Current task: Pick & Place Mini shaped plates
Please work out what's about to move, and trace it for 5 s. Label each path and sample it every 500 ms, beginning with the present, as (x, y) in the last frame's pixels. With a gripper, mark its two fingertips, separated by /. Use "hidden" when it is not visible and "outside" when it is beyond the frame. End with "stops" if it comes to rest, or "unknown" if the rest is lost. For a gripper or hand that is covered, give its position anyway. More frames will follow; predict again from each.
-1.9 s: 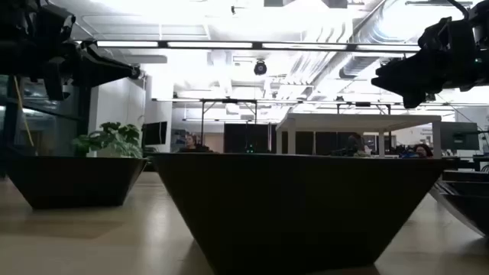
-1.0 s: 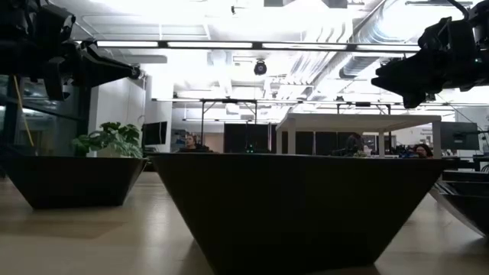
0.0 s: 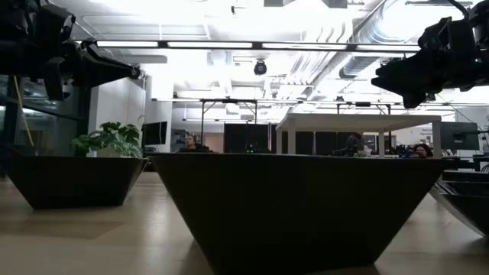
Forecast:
robot's right gripper: (376, 75)/(372, 83) (376, 74)/(372, 83) (379, 69)/(377, 83) (372, 78)/(380, 91) (366, 103)/(379, 115) (377, 135)/(395, 144) (383, 161)/(401, 167) (373, 178)/(392, 183) (374, 180)/(390, 184) (379, 181)/(381, 182) (361, 160)/(361, 160)

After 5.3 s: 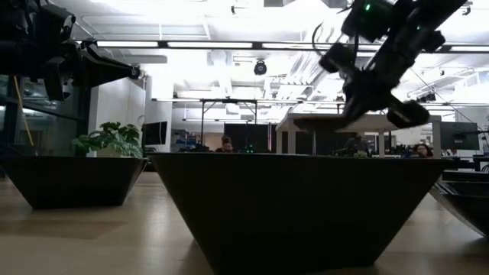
black mini oval plate: (320, 124) (324, 81) (357, 76) (378, 92) (383, 109) (383, 115) stops
robot's right gripper: (336, 124)/(336, 124) (340, 88)/(340, 88) (376, 76)/(376, 76) (398, 93)/(398, 93) (397, 108)/(397, 108) (398, 115)/(398, 115) (398, 115)/(404, 116) (402, 105)/(411, 107) (416, 85)/(425, 88) (457, 70)/(466, 75) outside

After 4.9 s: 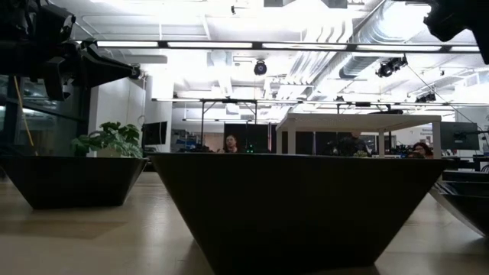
robot's right gripper: outside outside outside (482, 141)/(478, 142) outside (486, 172)/(474, 171) outside/(476, 185) outside/(477, 188) outside outside outside

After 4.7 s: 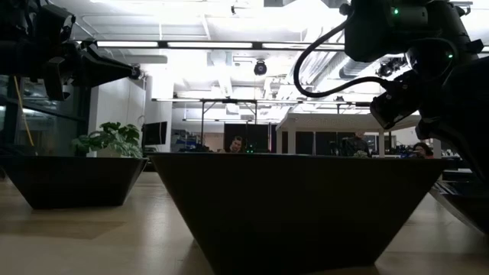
black mini rectangular plate: hidden hidden hidden (463, 148) (405, 101) (355, 60) (348, 80) (350, 100) (348, 105) (347, 111) (346, 113)
robot's right gripper: outside outside outside outside (419, 78)/(419, 78) (366, 56)/(366, 56) (362, 75)/(362, 75) (363, 93)/(363, 93) (358, 102)/(358, 102) (358, 108)/(358, 108) (358, 108)/(358, 108)

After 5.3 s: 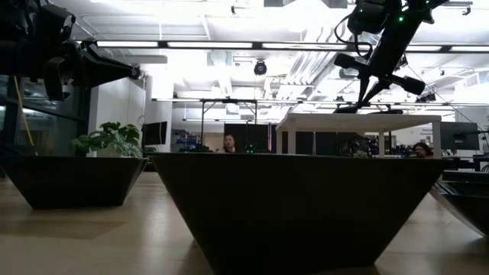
black mini angular dish: hidden hidden hidden hidden hidden hidden hidden hidden hidden (355, 141) (338, 85)
robot's right gripper: (358, 108)/(358, 108) (354, 107)/(362, 110) (346, 90)/(354, 95) (359, 74)/(364, 81) (395, 103)/(397, 110) (382, 150)/(388, 158) (365, 170)/(370, 175) (368, 172)/(369, 173) (370, 173)/(370, 173) (363, 143)/(363, 143) (346, 85)/(346, 85)

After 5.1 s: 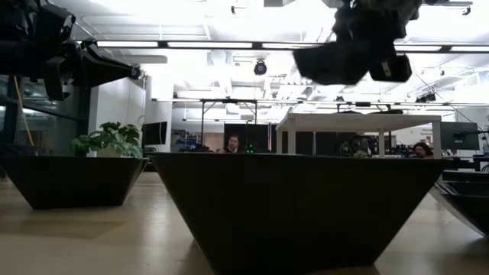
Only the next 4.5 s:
black mini angular dish: (332, 64) (321, 46) (307, 68) (296, 89) (297, 102) (300, 107) (302, 110) (303, 111) stops
robot's right gripper: (345, 69)/(345, 69) (334, 55)/(334, 55) (318, 67)/(318, 67) (309, 90)/(309, 90) (316, 99)/(316, 99) (318, 103)/(318, 103) (314, 108)/(314, 108) (317, 109)/(317, 109) (320, 110)/(321, 110) (320, 109)/(323, 111)

